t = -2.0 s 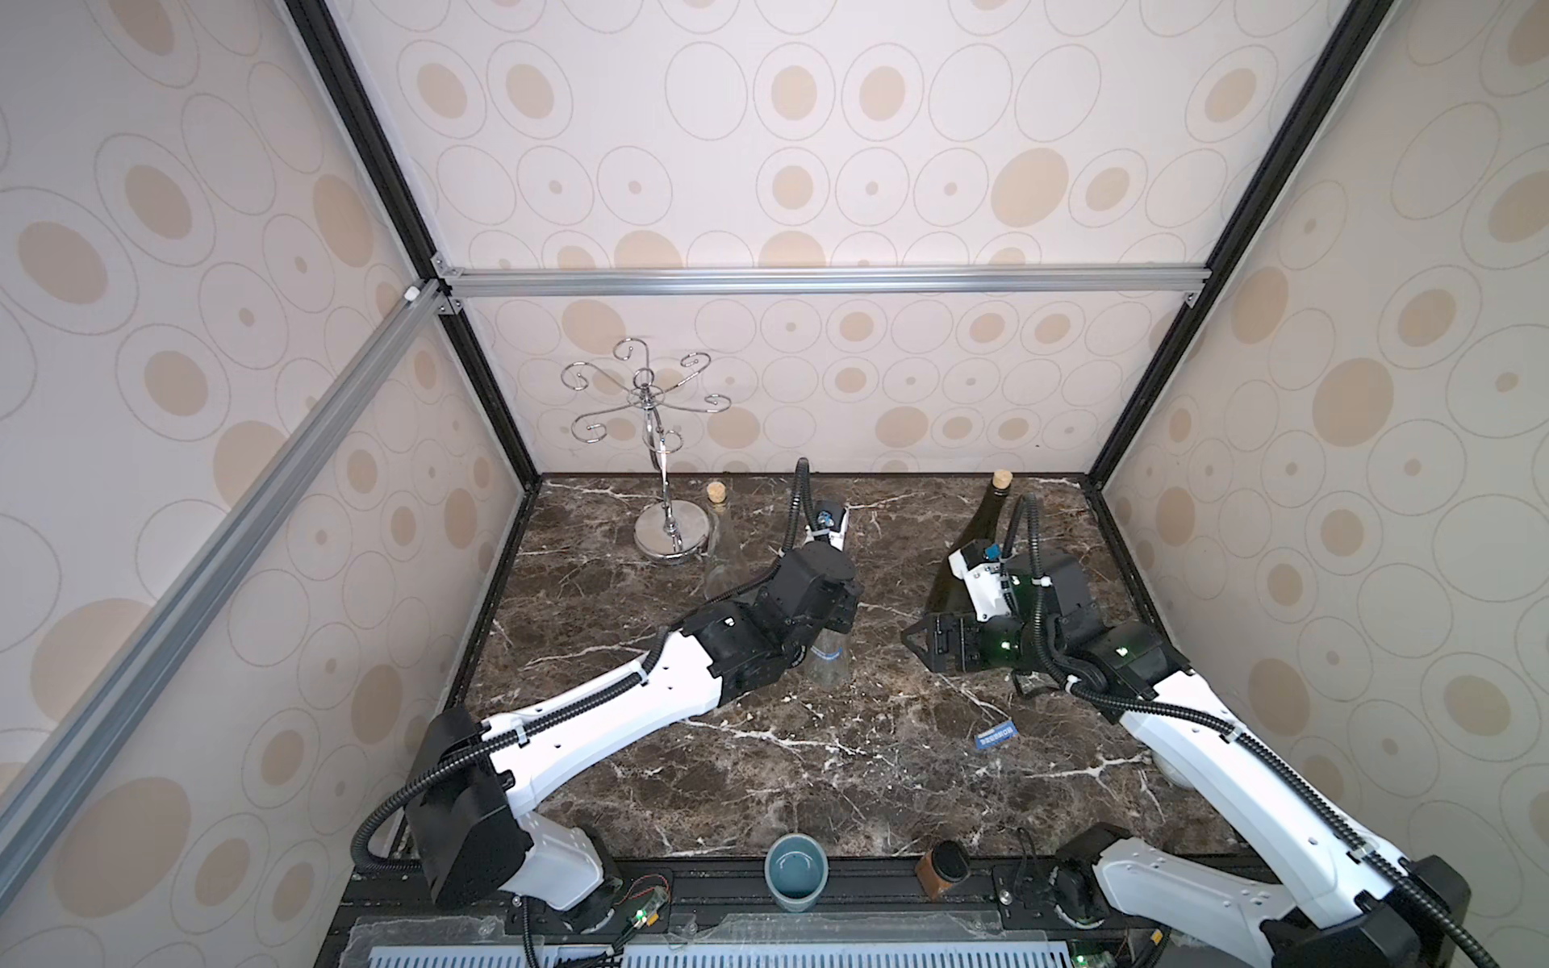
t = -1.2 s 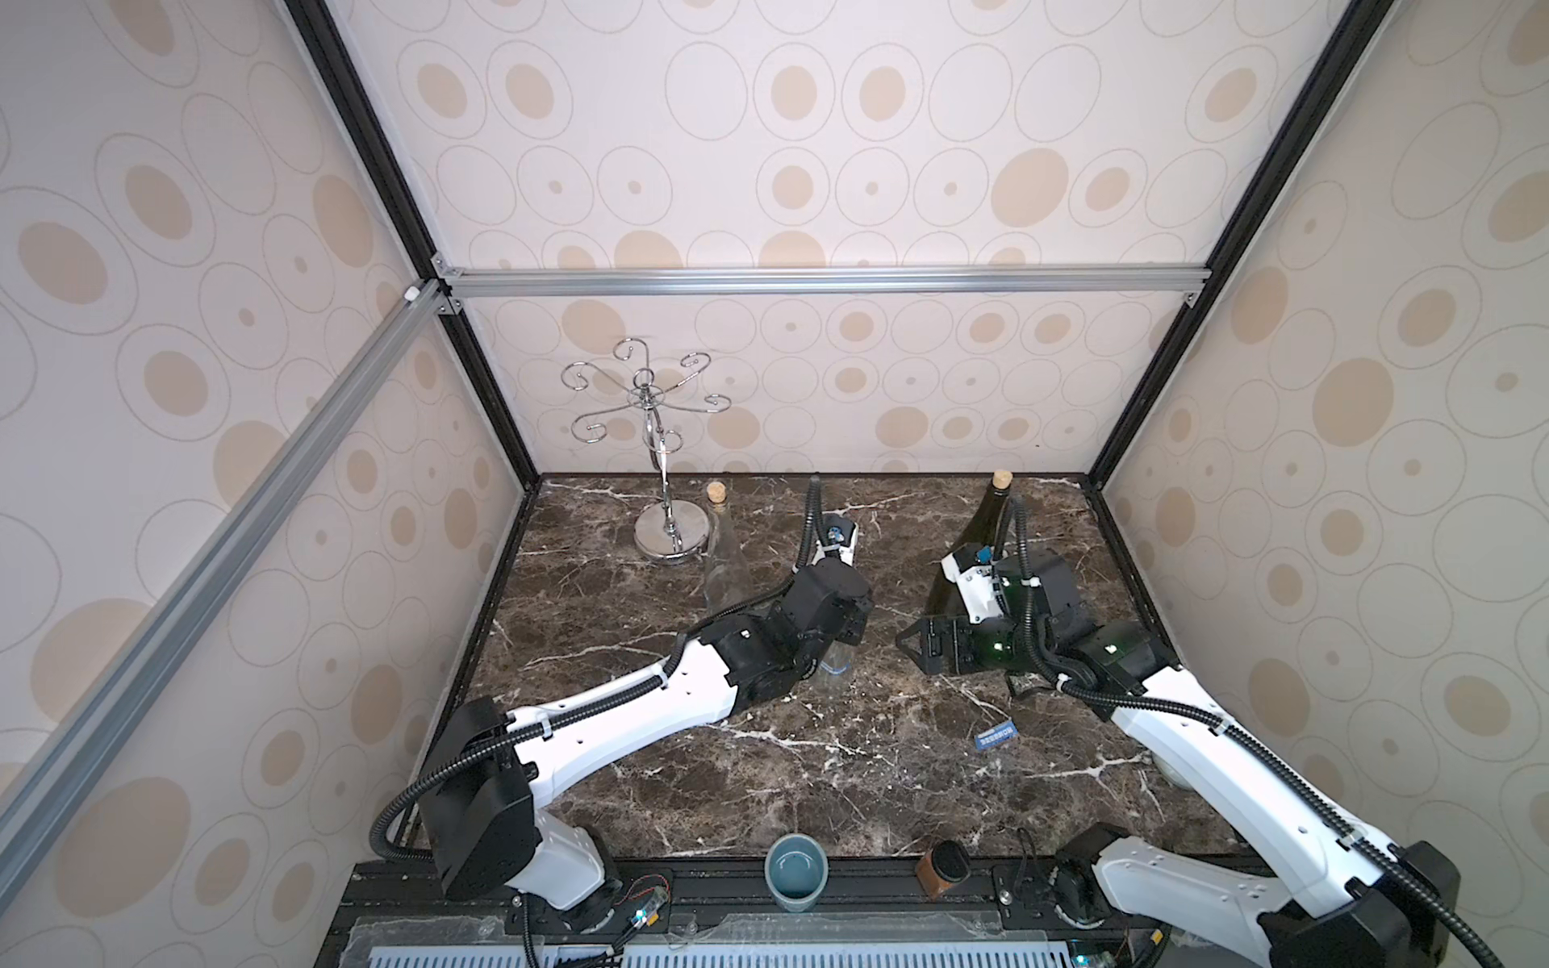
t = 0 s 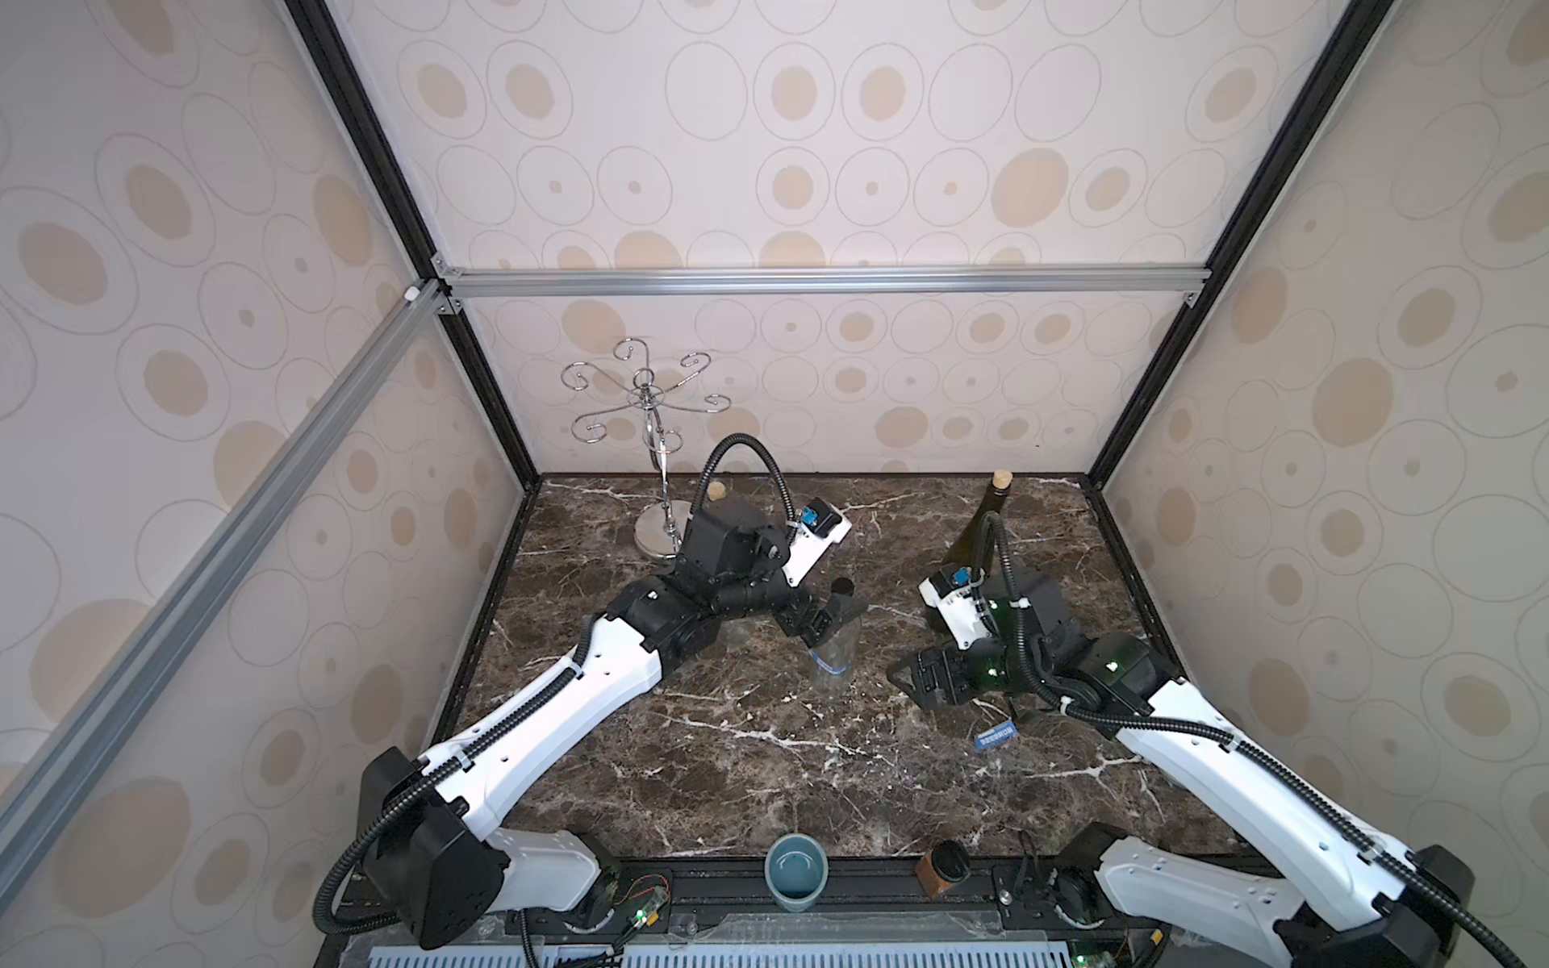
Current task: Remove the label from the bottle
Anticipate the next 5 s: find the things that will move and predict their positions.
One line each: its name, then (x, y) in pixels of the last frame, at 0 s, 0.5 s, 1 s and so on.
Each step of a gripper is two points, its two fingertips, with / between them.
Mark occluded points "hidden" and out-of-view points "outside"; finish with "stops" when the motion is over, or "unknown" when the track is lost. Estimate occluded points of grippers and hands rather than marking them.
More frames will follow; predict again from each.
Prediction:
robot's left gripper: (822, 553)/(864, 607) (829, 564)/(862, 614) (836, 575)/(861, 615) (847, 582)/(859, 600) (836, 564)/(847, 579) (832, 555)/(850, 566) (832, 562)/(852, 569) (835, 583)/(855, 590) (837, 583)/(865, 592) (834, 580)/(893, 605) (824, 555)/(884, 595)

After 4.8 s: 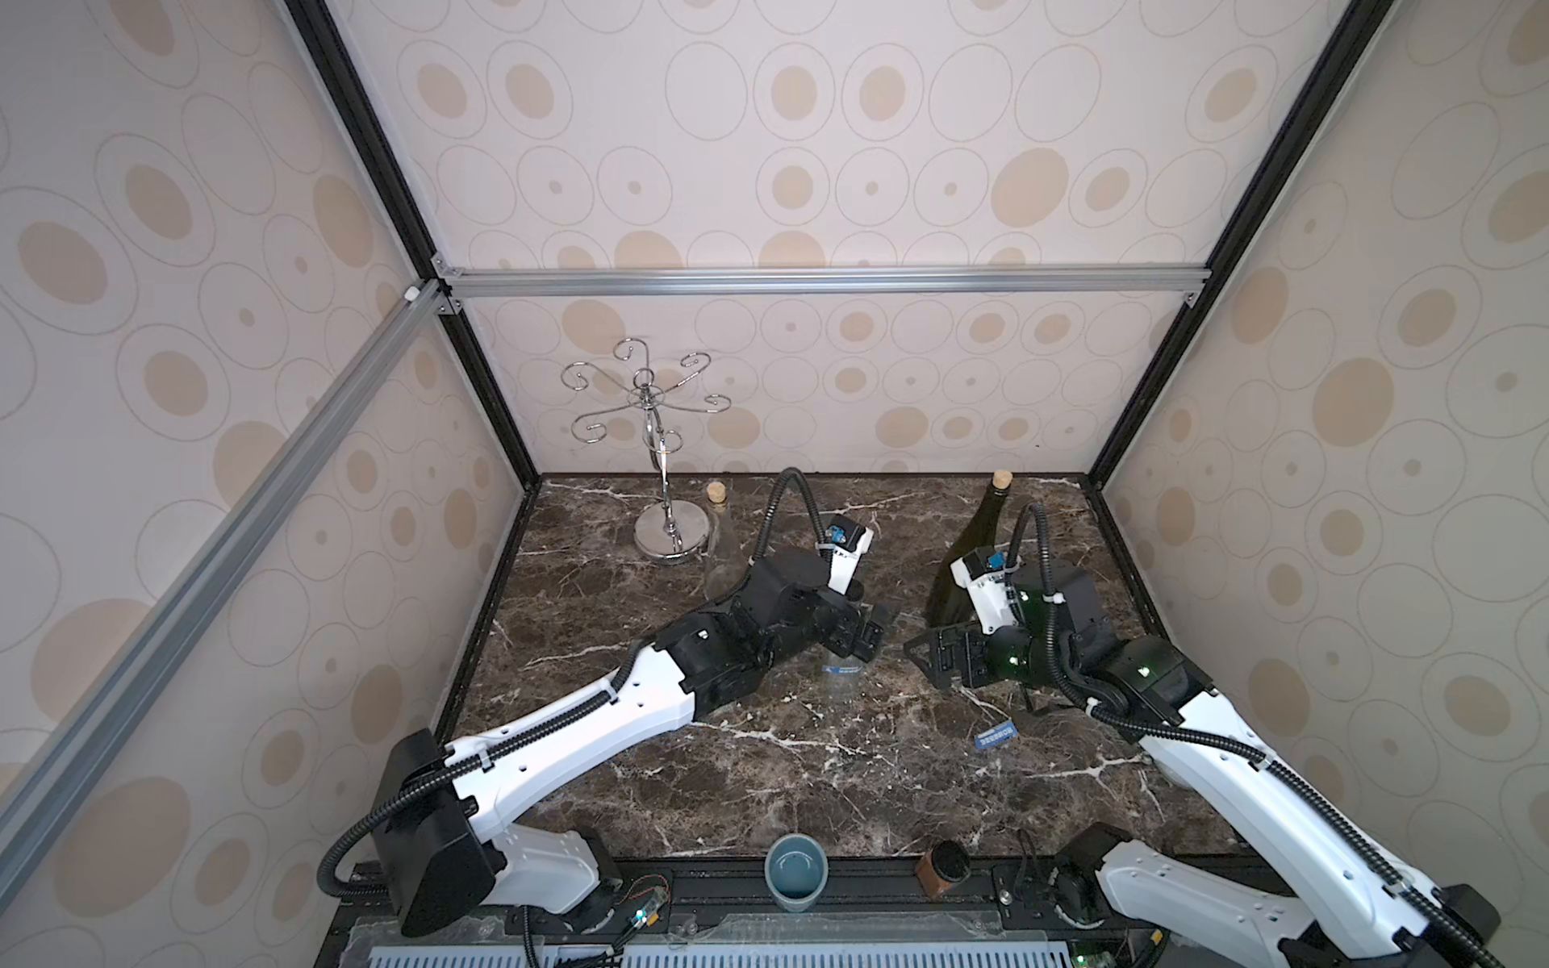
blue sticker label: (842, 670) (842, 670) (842, 670) (842, 668) (841, 665) (834, 653) (828, 641) (830, 629) (830, 635) (829, 651) (835, 654)
robot's left gripper: (833, 568)/(895, 605) (813, 552)/(863, 600) (835, 573)/(866, 619) (854, 587)/(867, 610) (851, 584)/(862, 600) (842, 573)/(854, 588) (827, 553)/(842, 566) (817, 544)/(838, 553) (809, 567)/(830, 572) (815, 578)/(836, 583) (818, 580)/(839, 585)
robot's right gripper: (903, 646)/(958, 632) (897, 651)/(950, 636) (879, 664)/(931, 650) (877, 663)/(929, 650) (874, 661)/(926, 648) (875, 649)/(931, 636) (891, 638)/(946, 626) (886, 642)/(934, 629) stops

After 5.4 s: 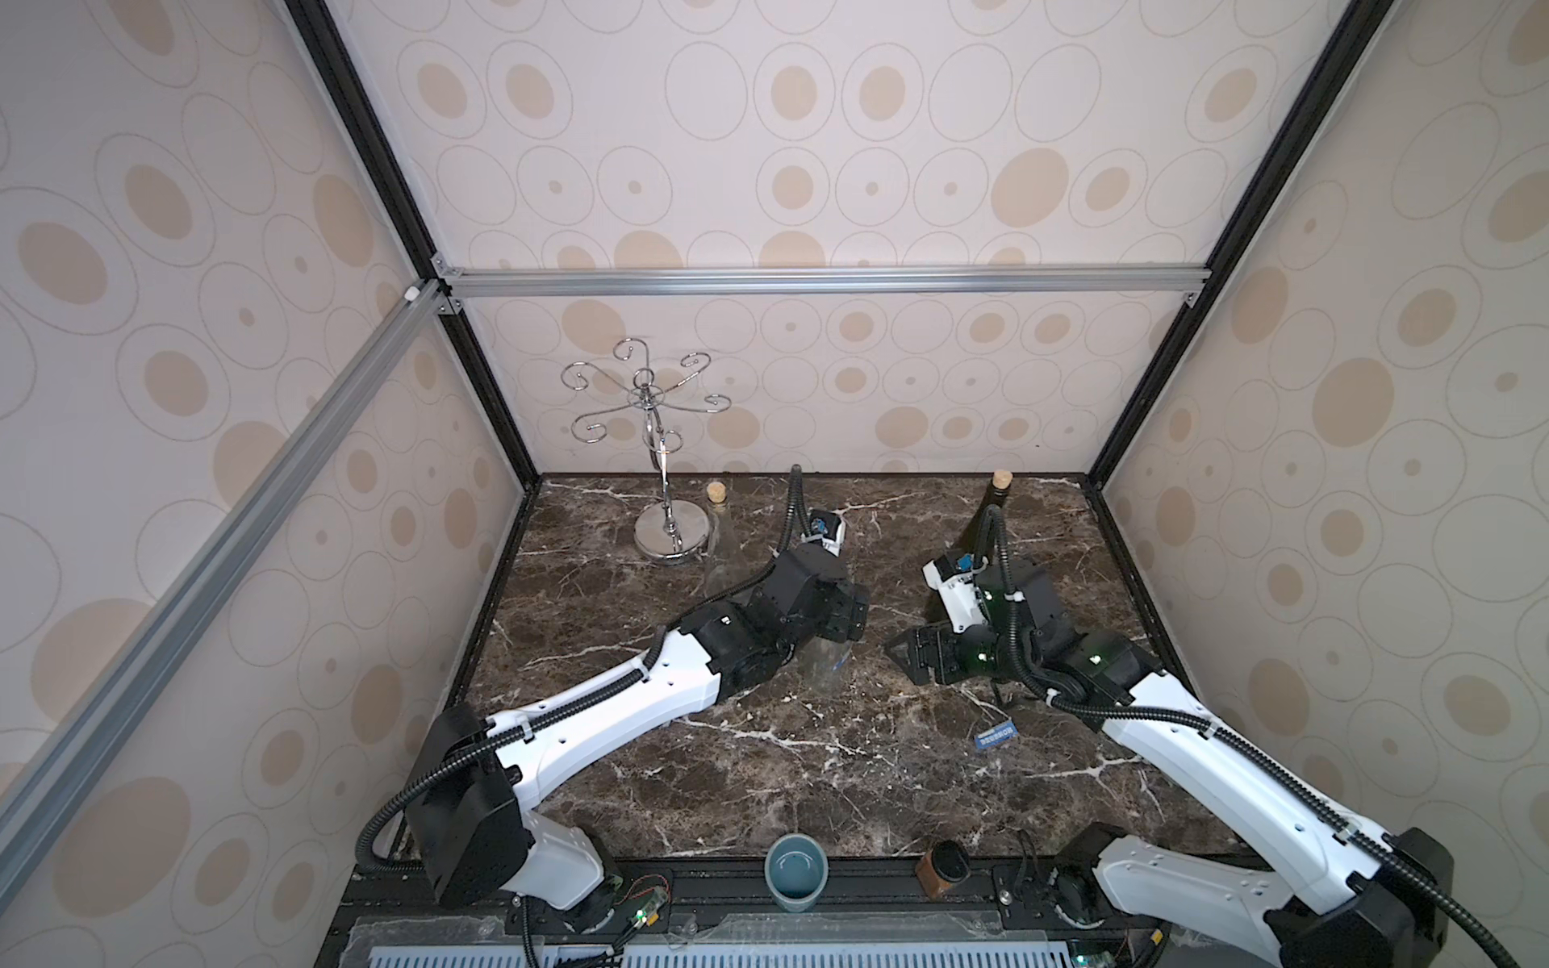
blue sticker label: (840, 656) (843, 656) (845, 656) (845, 656) (845, 662) (835, 649) (811, 641) stops
robot's left gripper: (811, 576)/(867, 591) (806, 556)/(862, 598) (828, 573)/(861, 619) (834, 576)/(857, 610) (843, 580)/(853, 594) (831, 576)/(846, 587) (802, 579)/(820, 586) stops
robot's right gripper: (885, 644)/(930, 632) (910, 647)/(956, 636) (912, 652)/(959, 642) (909, 651)/(955, 642) (907, 652)/(949, 644) (876, 661)/(910, 650) (839, 672)/(867, 661) (820, 673)/(842, 664) (813, 669)/(829, 663) stops

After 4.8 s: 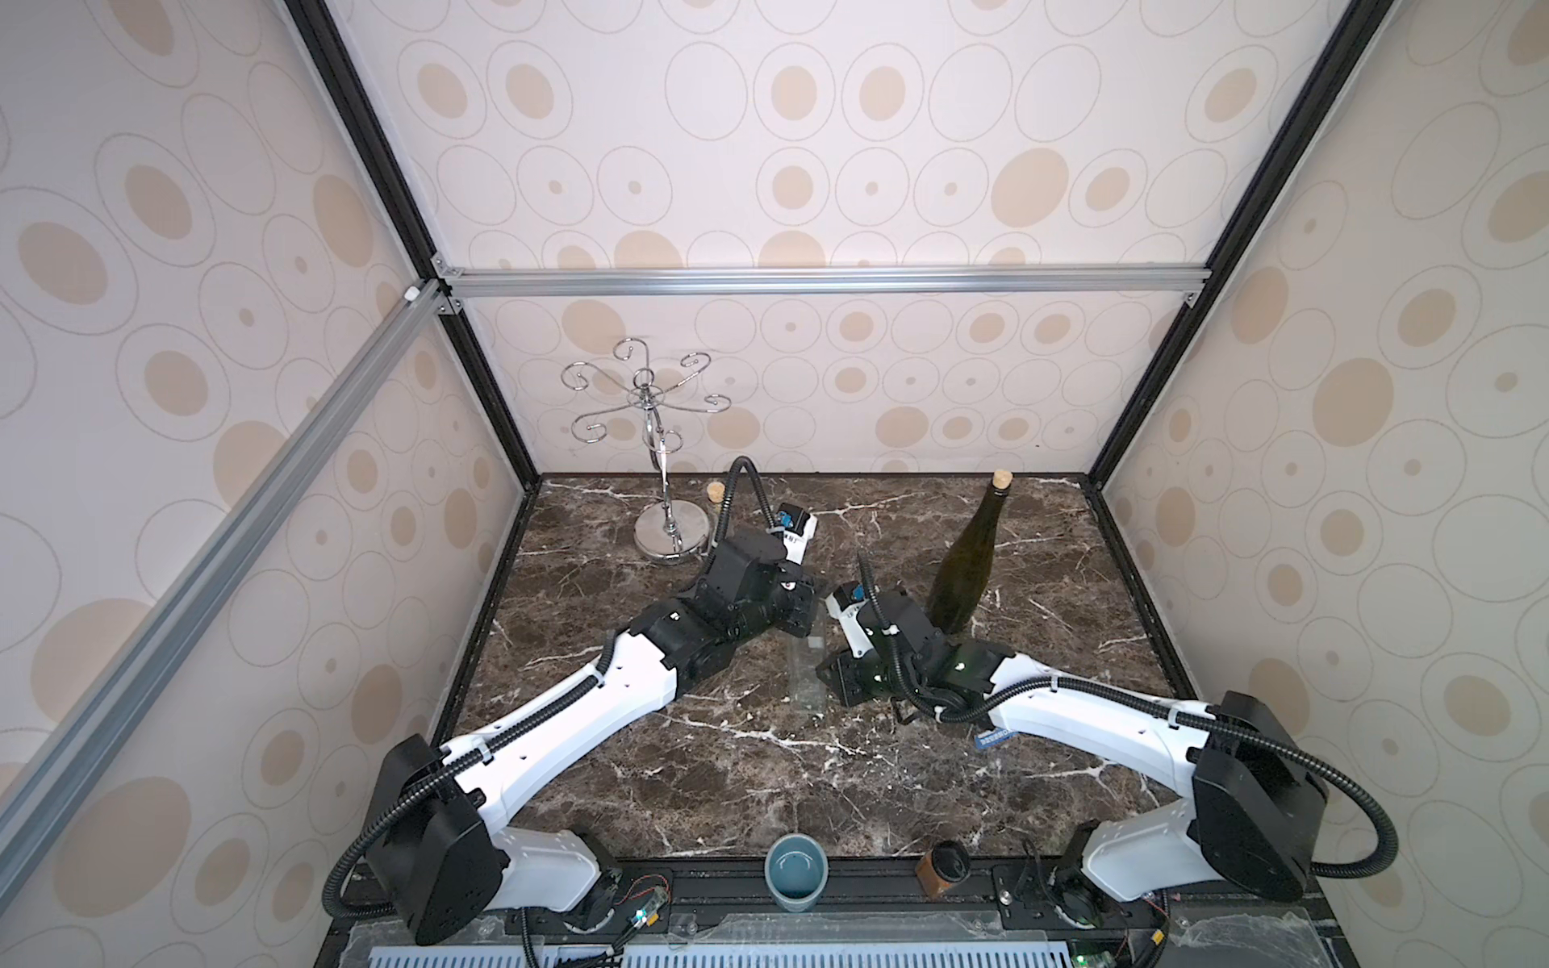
clear glass bottle with black cap: (808, 649) (808, 649) (808, 649) (808, 649) (810, 650) (815, 655) (821, 661) (826, 666) (829, 670) (834, 675) (840, 680)
blue sticker label: (816, 641) (816, 641) (816, 641) (816, 641) (818, 643) (824, 648) (831, 652) (838, 657) (844, 660) (850, 666) (857, 673)
robot's left gripper: (807, 577)/(826, 585) (807, 577)/(825, 584) (808, 577)/(826, 584) (811, 579)/(829, 587) (817, 580)/(834, 589) (827, 582)/(843, 592) (836, 588)/(852, 599) (840, 591)/(856, 602) (845, 593)/(861, 605) (853, 599)/(868, 612) (862, 606)/(876, 620)
robot's right gripper: (815, 666)/(824, 662) (822, 663)/(822, 663) (823, 664)/(823, 664) (827, 664)/(827, 664) (830, 665)/(830, 665) (839, 666)/(839, 666) (846, 667)/(846, 667) (855, 668)/(855, 668) (864, 669)/(864, 669) stops

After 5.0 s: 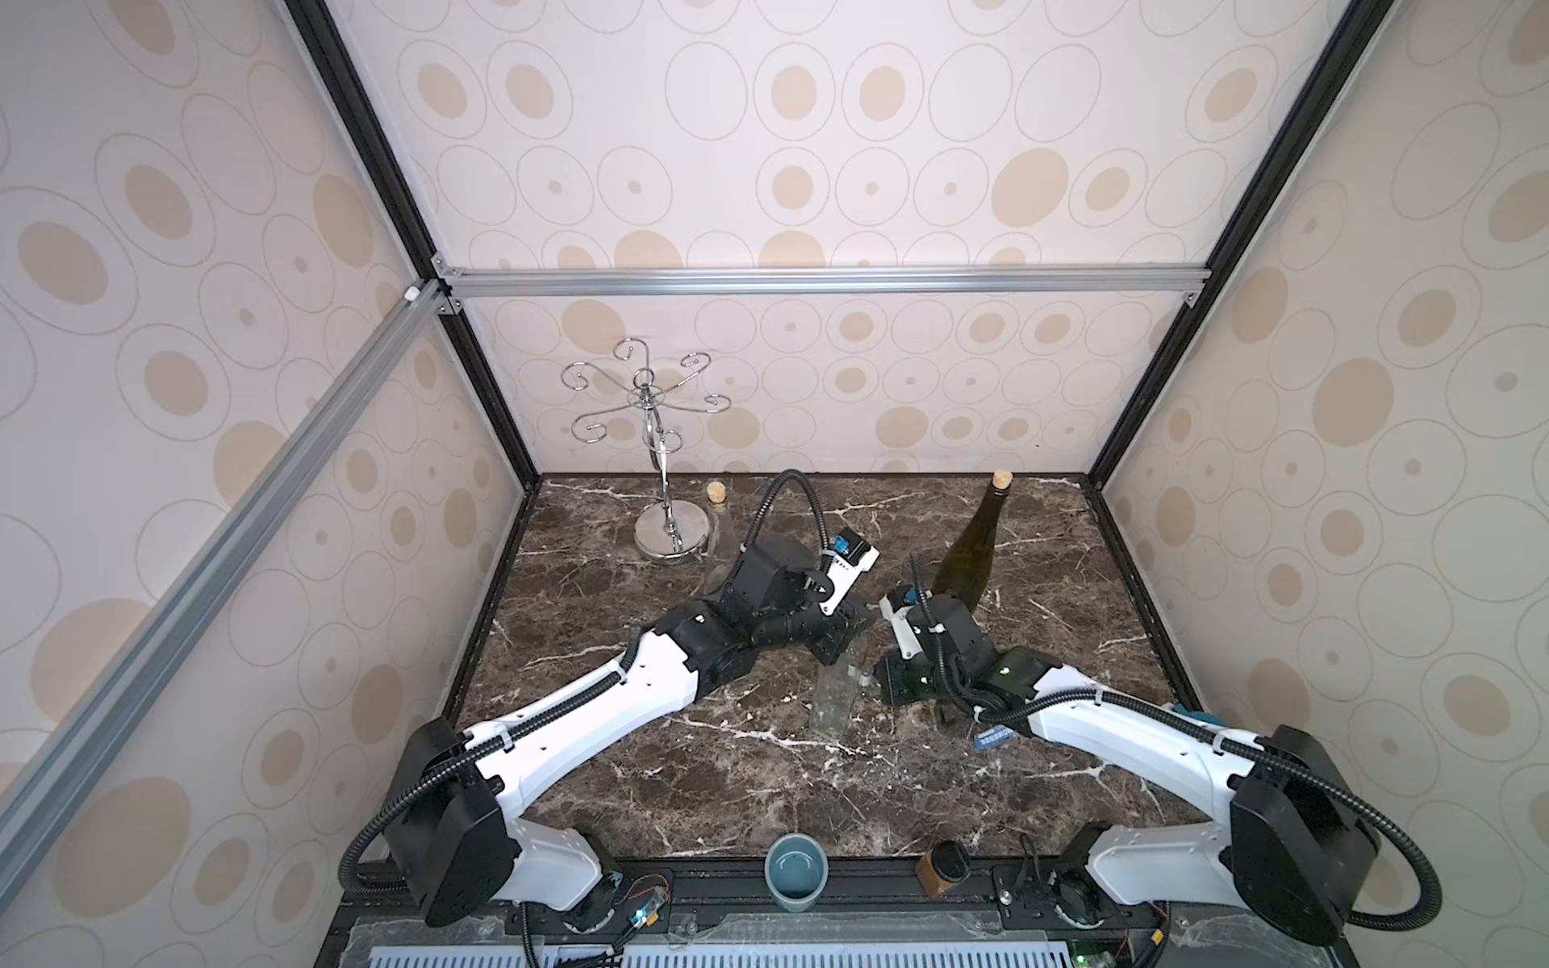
clear glass bottle with black cap: (840, 680) (843, 683) (845, 685) (846, 685) (847, 685) (847, 685) (843, 677) (846, 646) (849, 617) (852, 590) (854, 588)
robot's left gripper: (862, 606)/(876, 620) (869, 609)/(883, 623) (872, 612)/(886, 627) (873, 614)/(887, 628) (874, 615)/(888, 630) (875, 616)/(888, 630) (866, 606)/(880, 620) (860, 579)/(876, 592) (863, 535)/(879, 547) (869, 522)/(885, 533) (869, 516)/(891, 531)
robot's right gripper: (874, 666)/(874, 666) (877, 665)/(877, 665) (881, 669)/(881, 669) (883, 672)/(883, 672) (888, 669)/(888, 669) (892, 668)/(892, 668) (923, 683)/(923, 683) (978, 722)/(978, 722) stops

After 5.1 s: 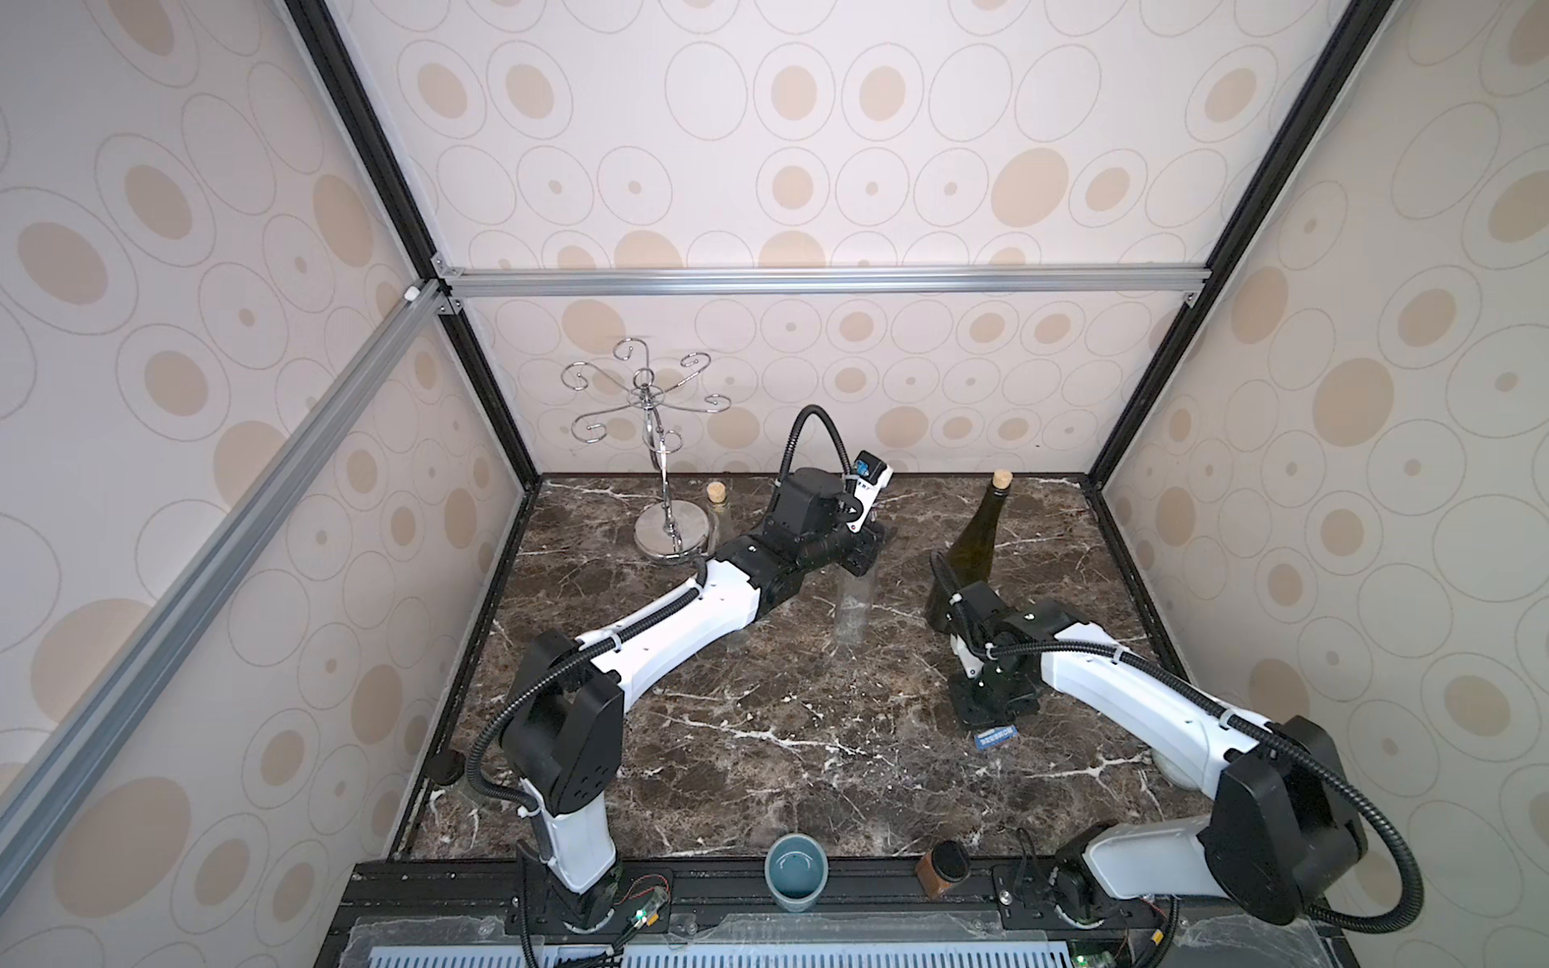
robot's left gripper: (868, 511)/(895, 529) (849, 485)/(902, 519) (818, 487)/(879, 524) (817, 496)/(877, 531) (819, 497)/(879, 532) (820, 497)/(879, 533) (820, 497)/(879, 533) (820, 497)/(879, 533) (819, 500)/(878, 536) (810, 495)/(871, 530) (772, 478)/(841, 506)
robot's right gripper: (972, 721)/(972, 721) (972, 726)/(972, 726) (966, 736)/(966, 736) (954, 733)/(954, 733) (946, 729)/(947, 729) (941, 726)/(943, 726) (933, 726)/(943, 725) (929, 724)/(946, 722) (935, 715)/(957, 712) (936, 707)/(965, 704) (931, 682)/(969, 678)

